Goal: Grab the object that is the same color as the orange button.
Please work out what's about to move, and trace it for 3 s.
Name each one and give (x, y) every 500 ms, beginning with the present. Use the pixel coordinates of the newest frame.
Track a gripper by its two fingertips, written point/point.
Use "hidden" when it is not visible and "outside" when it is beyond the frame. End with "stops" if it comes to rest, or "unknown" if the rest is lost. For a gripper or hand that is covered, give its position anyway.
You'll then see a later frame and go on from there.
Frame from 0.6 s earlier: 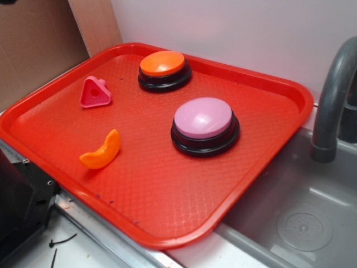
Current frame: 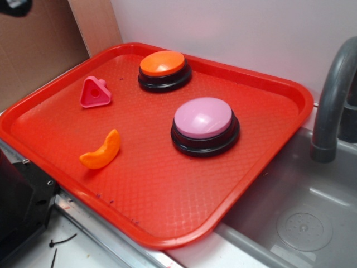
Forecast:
robot's right gripper: outside/(25, 10) (31, 50)/(71, 46) (74, 98)/(115, 99) (92, 127)/(132, 134) (102, 148)/(134, 154) (109, 154)/(128, 157) (98, 135)/(117, 138)

